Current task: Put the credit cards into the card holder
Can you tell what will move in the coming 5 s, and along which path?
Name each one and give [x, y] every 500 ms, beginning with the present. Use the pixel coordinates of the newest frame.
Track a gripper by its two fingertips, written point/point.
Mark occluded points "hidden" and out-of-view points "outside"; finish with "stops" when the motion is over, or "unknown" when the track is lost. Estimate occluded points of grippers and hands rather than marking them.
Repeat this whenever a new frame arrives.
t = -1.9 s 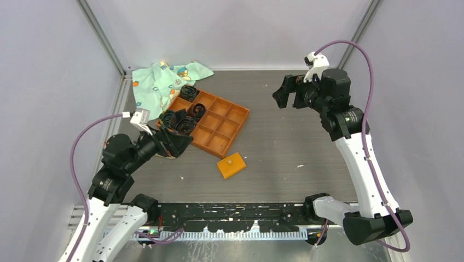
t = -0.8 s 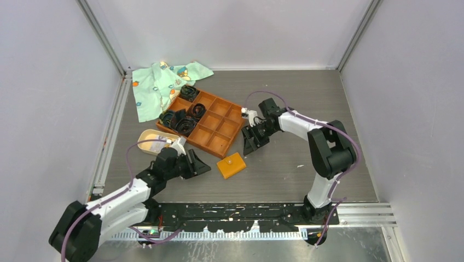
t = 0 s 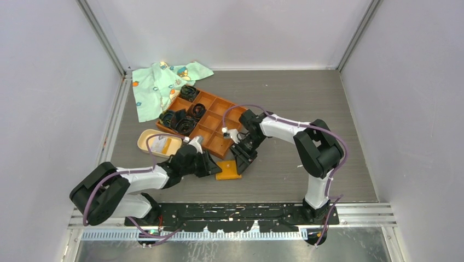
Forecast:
orange card holder: [228, 170] [244, 172] [250, 172] [252, 172] [252, 171] [252, 170] [257, 156] [260, 152] [269, 150] [279, 147] [280, 149]
robot's left gripper: [217, 171]/[221, 170] [235, 171]/[238, 170] [239, 172]/[241, 172] [241, 172]/[241, 172] [241, 168]/[242, 168] [240, 170]/[240, 170] [237, 153]/[243, 156] [236, 157]/[242, 159] [241, 160]/[247, 161] [246, 157]/[252, 159] [248, 158]/[253, 159]
robot's right gripper: [239, 173]/[242, 170] [257, 176]/[258, 158] [251, 177]/[250, 165] [250, 169]/[250, 167] [252, 163]/[252, 163] [258, 154]/[258, 154] [266, 140]/[266, 140] [272, 139]/[272, 139] [293, 143]/[295, 142] [285, 125]/[292, 121] [282, 139]/[291, 135]

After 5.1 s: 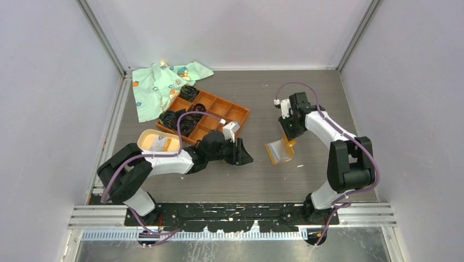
orange card holder: [280, 150] [279, 154] [278, 155] [280, 152] [279, 151] [262, 171] [261, 179] [255, 168] stops
robot's left gripper: [247, 158]/[253, 159] [246, 160]/[250, 170] [247, 161]/[250, 172] [245, 161]/[248, 172] [244, 160]/[247, 172] [241, 156]/[244, 172] [252, 164]/[253, 174] [248, 162]/[249, 162] [240, 160]/[241, 160] stops
robot's right gripper: [288, 139]/[290, 138] [273, 144]/[273, 144] [269, 159]/[279, 144] [280, 157]/[285, 147] [284, 147]/[284, 147] [272, 161]/[272, 161] [271, 167]/[271, 167] [272, 165]/[272, 153] [269, 178]/[266, 168] [264, 177]/[259, 161] [257, 180]/[252, 165]

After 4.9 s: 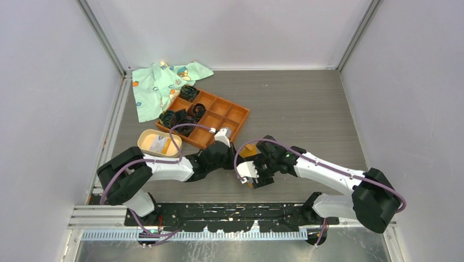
orange card holder: [253, 166] [254, 167] [254, 167] [254, 166] [255, 167] [259, 171] [260, 164] [269, 155] [275, 157] stops
robot's left gripper: [243, 160]/[244, 160] [243, 161]/[244, 161] [243, 162]/[244, 161] [244, 161]/[244, 161] [244, 162]/[245, 162] [248, 163]/[249, 163] [241, 148]/[247, 149] [237, 147]/[242, 149] [250, 157]/[253, 158] [258, 158]/[261, 160] [206, 144]/[219, 149]
robot's right gripper: [258, 181]/[252, 165] [256, 182]/[250, 164] [256, 182]/[250, 164] [256, 177]/[252, 162] [257, 173]/[255, 158] [258, 167]/[257, 161] [263, 159]/[263, 158] [274, 148]/[276, 147] [283, 150]/[292, 146] [276, 144]/[280, 140] [261, 134]/[271, 121]

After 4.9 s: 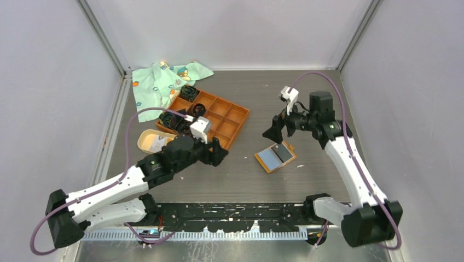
beige oval tray: [160, 143] [160, 143] [165, 148] [195, 165] [202, 169] stops
silver credit card: [158, 144] hidden hidden [196, 167] [197, 168] [197, 168] [197, 168] [199, 169] [202, 170] stops
robot's left gripper: [214, 144]/[228, 150] [172, 146]/[183, 145] [186, 154]/[195, 152] [217, 173]/[226, 172] [201, 154]/[216, 156] [191, 159]/[208, 164] [193, 161]/[210, 166] [198, 161]/[208, 163] [201, 160]/[211, 161] stops
robot's right gripper: [264, 134]/[275, 120] [258, 140]/[267, 129] [257, 140]/[266, 130] [256, 143]/[265, 134] [256, 145]/[265, 136] [257, 146]/[265, 137] [257, 146]/[265, 137] [257, 146]/[265, 137] [255, 145]/[263, 137] [229, 158]/[235, 153] [215, 162]/[222, 159]

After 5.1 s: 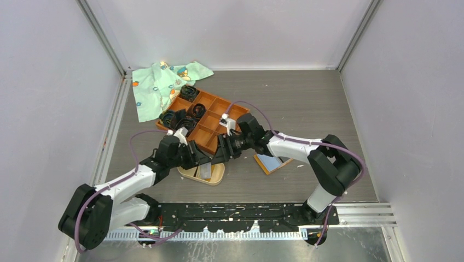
silver credit card: [205, 170] [205, 170] [205, 170] [207, 167] [208, 165] [210, 165] [207, 171] [206, 171] [207, 164] [211, 161] [224, 155]
robot's left gripper: [202, 162]/[209, 159] [201, 160]/[208, 156] [199, 162]/[204, 157] [199, 160]/[203, 153] [201, 160]/[205, 153] [191, 163]/[198, 154] [188, 166]/[197, 158] [188, 166]/[197, 158] [188, 166]/[197, 158] [189, 164]/[199, 158] [204, 152]/[212, 154]
robot's right gripper: [212, 162]/[219, 159] [208, 165]/[214, 162] [206, 166]/[211, 164] [204, 166]/[208, 165] [205, 165]/[206, 165] [205, 166]/[205, 166] [205, 167]/[206, 167] [205, 166]/[207, 166] [207, 161]/[208, 161] [213, 158]/[213, 158] [230, 153]/[230, 153]

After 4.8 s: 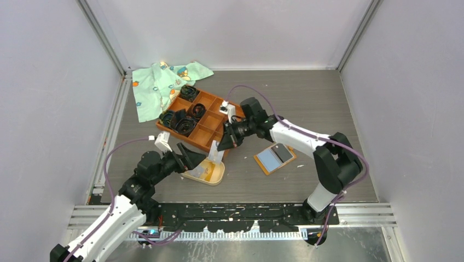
silver credit card: [215, 153] [234, 158] [238, 160] [240, 158] [240, 152] [240, 148] [242, 148] [250, 144] [264, 143] [280, 143] [286, 147]
robot's left gripper: [194, 158]/[205, 155] [214, 153]/[219, 158] [235, 163]/[237, 168] [239, 163]/[239, 163] [242, 156]/[242, 157] [240, 151]/[240, 151] [239, 150]/[240, 151] [226, 148]/[233, 154] [219, 153]/[227, 158] [235, 157]/[244, 162] [251, 165]/[258, 169]
robot's right gripper: [218, 149]/[218, 149] [237, 155]/[237, 155] [240, 157]/[240, 157] [242, 157]/[241, 154] [240, 146]/[240, 142] [239, 142]/[238, 140] [239, 141]/[239, 141] [247, 136]/[247, 136] [262, 136]/[262, 136] [280, 137]/[280, 137] [286, 138]/[286, 138]

